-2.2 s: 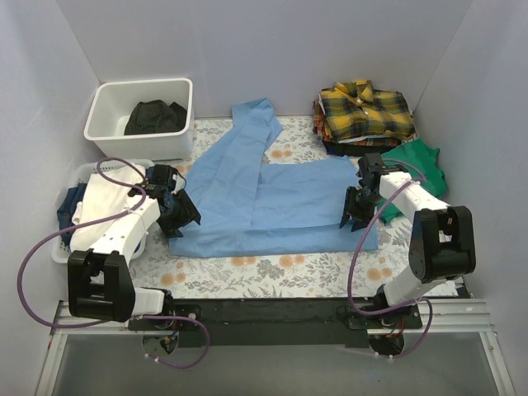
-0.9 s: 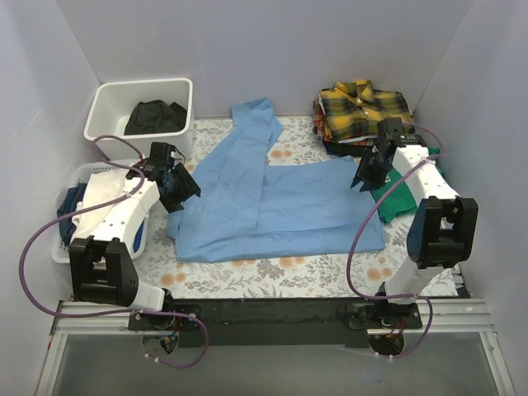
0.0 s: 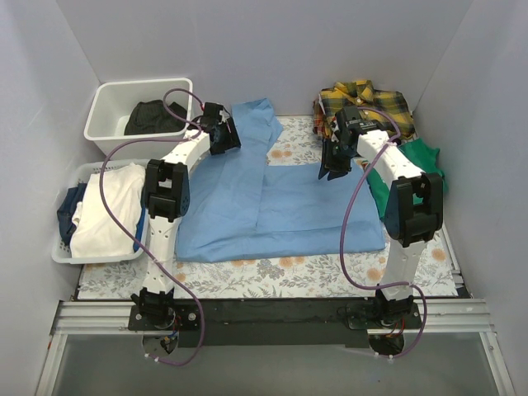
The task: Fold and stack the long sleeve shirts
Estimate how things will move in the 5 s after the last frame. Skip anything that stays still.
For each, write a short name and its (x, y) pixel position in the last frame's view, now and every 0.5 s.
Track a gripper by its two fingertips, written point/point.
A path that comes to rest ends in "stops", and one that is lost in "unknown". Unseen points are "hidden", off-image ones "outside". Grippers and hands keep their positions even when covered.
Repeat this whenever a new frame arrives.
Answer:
robot's left gripper: (225, 152)/(240, 146) (230, 150)/(238, 147) (233, 151)/(239, 149) (237, 148)/(238, 148) (248, 144)/(250, 144) (275, 185)/(277, 186) (277, 209)/(289, 214) (256, 180)/(277, 185) (209, 179)/(231, 175) (196, 183)/(218, 177) (192, 187)/(214, 180)
robot's right gripper: (319, 177)/(327, 179) (319, 177)/(327, 179) (320, 178)/(327, 179) (321, 180)/(328, 181) (315, 172)/(326, 174) (290, 153)/(301, 153) (298, 181)/(310, 181) (289, 178)/(302, 175) (274, 188)/(285, 181) (271, 191)/(281, 182) (266, 188)/(276, 179)

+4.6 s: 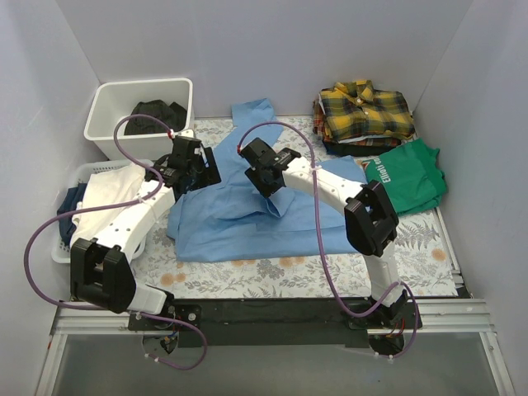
robot's left gripper: (195, 183)/(218, 177) (192, 187)/(214, 180) (189, 189)/(211, 182) (192, 199)/(213, 192) (194, 216)/(210, 211) (199, 221)/(216, 216) (204, 215)/(218, 211) (206, 207)/(222, 204) (223, 212)/(229, 211) (217, 216)/(235, 214) (213, 214)/(230, 212)
robot's right gripper: (270, 191)/(280, 183) (266, 188)/(276, 179) (258, 196)/(268, 187) (276, 190)/(277, 189) (295, 184)/(295, 184) (294, 184)/(294, 184) (316, 194)/(316, 194) (317, 195)/(317, 195) (324, 195)/(324, 195) stops

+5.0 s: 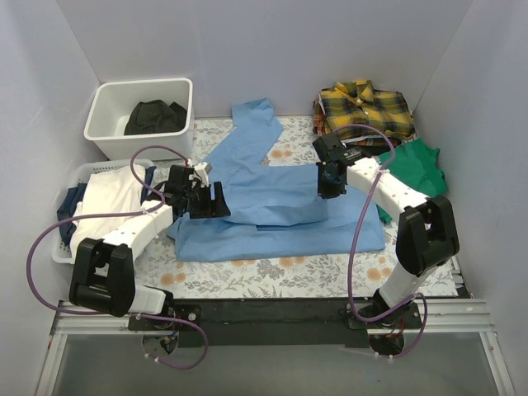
robot's left gripper: (213, 214)/(230, 213) (218, 211)/(232, 211) (223, 218)/(229, 218) (226, 224)/(233, 223) (228, 227)/(231, 226) (224, 223)/(225, 223) (223, 223)/(224, 222) (223, 232)/(225, 231) stops
robot's right gripper: (326, 197)/(326, 197) (333, 198)/(333, 198) (332, 198)/(332, 198) (330, 194)/(330, 194) (330, 194)/(330, 194) (327, 180)/(327, 180) (333, 206)/(333, 206) (360, 224)/(368, 229) (343, 241)/(359, 246) (340, 246)/(355, 251) (346, 247)/(346, 247)

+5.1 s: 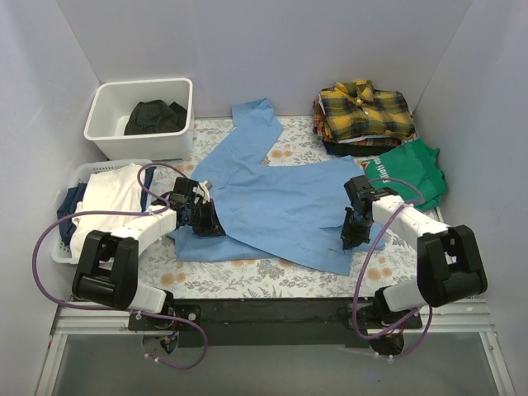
robot's left gripper: (224, 234)/(226, 233) (224, 234)/(226, 233) (219, 231)/(229, 227) (214, 220)/(227, 216) (214, 234)/(227, 230) (214, 236)/(226, 231) (214, 236)/(223, 232) (211, 233)/(224, 228) (211, 213)/(226, 207) (220, 232)/(235, 227) (214, 242)/(230, 237)
robot's right gripper: (346, 247)/(346, 247) (355, 214)/(355, 214) (356, 218)/(356, 218) (357, 221)/(357, 221) (352, 222)/(364, 225) (349, 238)/(353, 239) (358, 238)/(358, 238) (360, 238)/(371, 241) (350, 209)/(362, 211) (328, 231)/(339, 231) (327, 241)/(337, 241)

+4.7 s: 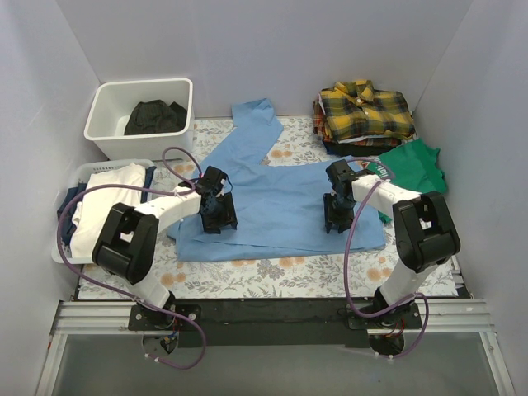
light blue long sleeve shirt: (266, 200) (266, 206) (266, 213) stops
robot's left gripper: (219, 232)/(235, 228) (211, 250)/(227, 244) (196, 187)/(215, 179) (193, 166)/(208, 159) (189, 165)/(205, 161) (199, 170)/(215, 170) (193, 168)/(210, 168) (198, 175)/(207, 175) (201, 177)/(203, 177) stops
robot's right gripper: (328, 231)/(338, 232) (327, 248)/(337, 248) (331, 192)/(345, 193) (338, 187)/(350, 189) (344, 180)/(355, 183) (344, 185)/(354, 188) (344, 186)/(354, 188) (346, 185)/(355, 188) (348, 173)/(359, 175) (350, 174)/(350, 174) (356, 160)/(356, 160)

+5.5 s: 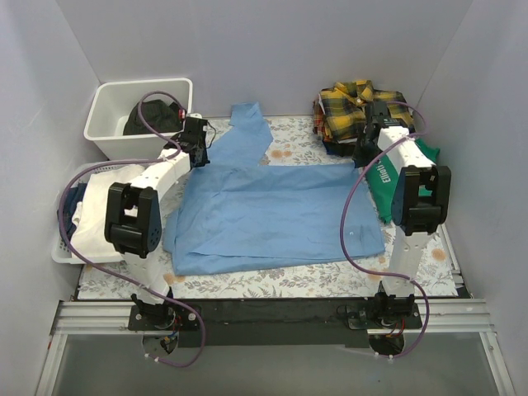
light blue long sleeve shirt: (266, 207) (265, 212) (264, 218) (264, 220) (264, 221) (264, 221) (264, 224) (265, 227) stops
robot's left gripper: (195, 162)/(197, 162) (192, 186)/(194, 186) (191, 198)/(193, 198) (189, 212)/(193, 211) (182, 208)/(196, 205) (193, 195)/(207, 190) (202, 215)/(210, 212) (199, 220)/(201, 219) (207, 155)/(224, 151) (223, 150)/(242, 149) (214, 139)/(235, 138)
robot's right gripper: (358, 166)/(358, 166) (361, 173)/(361, 173) (362, 199)/(362, 199) (362, 205)/(363, 206) (362, 187)/(364, 188) (338, 198)/(339, 199) (338, 212)/(340, 213) (341, 214)/(342, 215) (350, 219)/(350, 219) (354, 216)/(355, 216) (357, 220)/(358, 220)

